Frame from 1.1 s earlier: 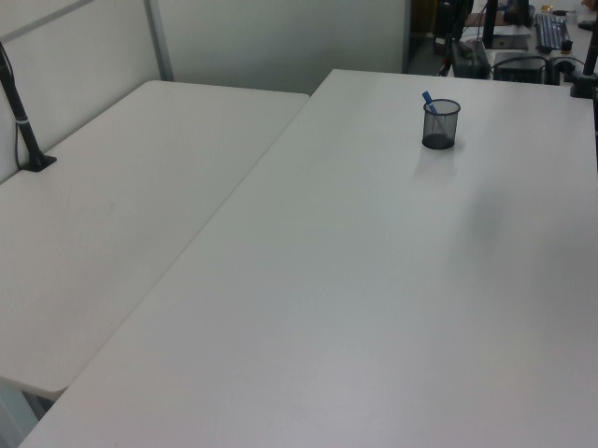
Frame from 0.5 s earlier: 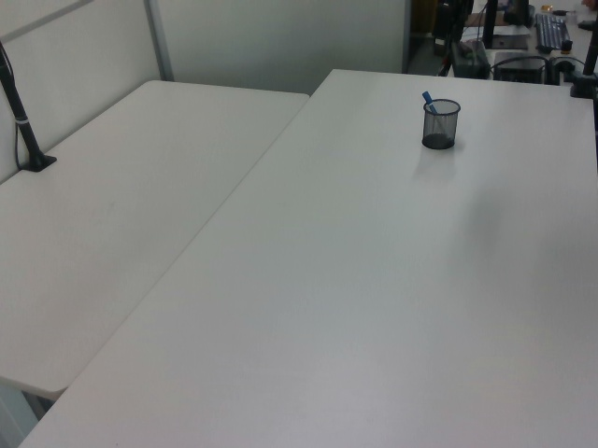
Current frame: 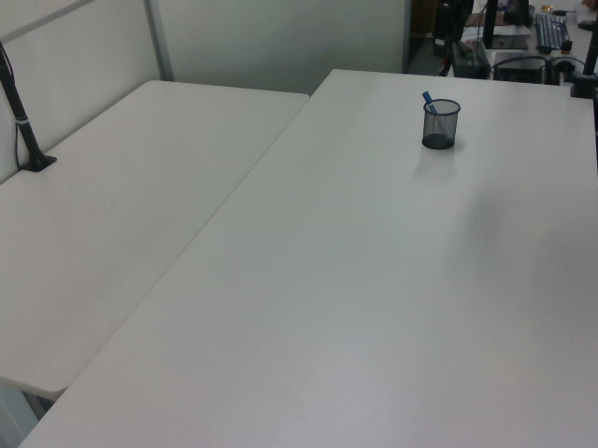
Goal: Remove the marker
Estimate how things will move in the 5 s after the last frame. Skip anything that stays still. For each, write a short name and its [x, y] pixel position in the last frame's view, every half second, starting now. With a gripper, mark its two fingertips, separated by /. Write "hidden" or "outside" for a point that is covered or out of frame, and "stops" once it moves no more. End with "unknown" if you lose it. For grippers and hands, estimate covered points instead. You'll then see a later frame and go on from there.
blue and white marker: [437, 118] [437, 118] [437, 118] [437, 118] [437, 118] [436, 118] [438, 99] [456, 60] [450, 103] [435, 173] [428, 193]
gripper: [454, 39]/[439, 54] [459, 39]/[451, 56] [449, 52]/[440, 70] [434, 72]/[423, 91] [430, 92]/[420, 106] [423, 98]/[420, 102] [422, 79]/[419, 83] [441, 27]/[438, 30] [429, 86]/[427, 89] [411, 159]/[410, 162] [400, 184]/[398, 188]

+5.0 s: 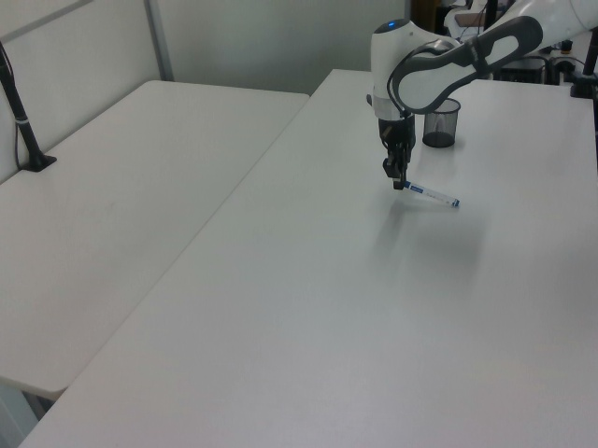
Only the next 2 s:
gripper: [401, 184]/[398, 187] [397, 185]/[389, 197] [394, 135]/[378, 153] [442, 58]/[419, 71] [454, 51]/[438, 65]

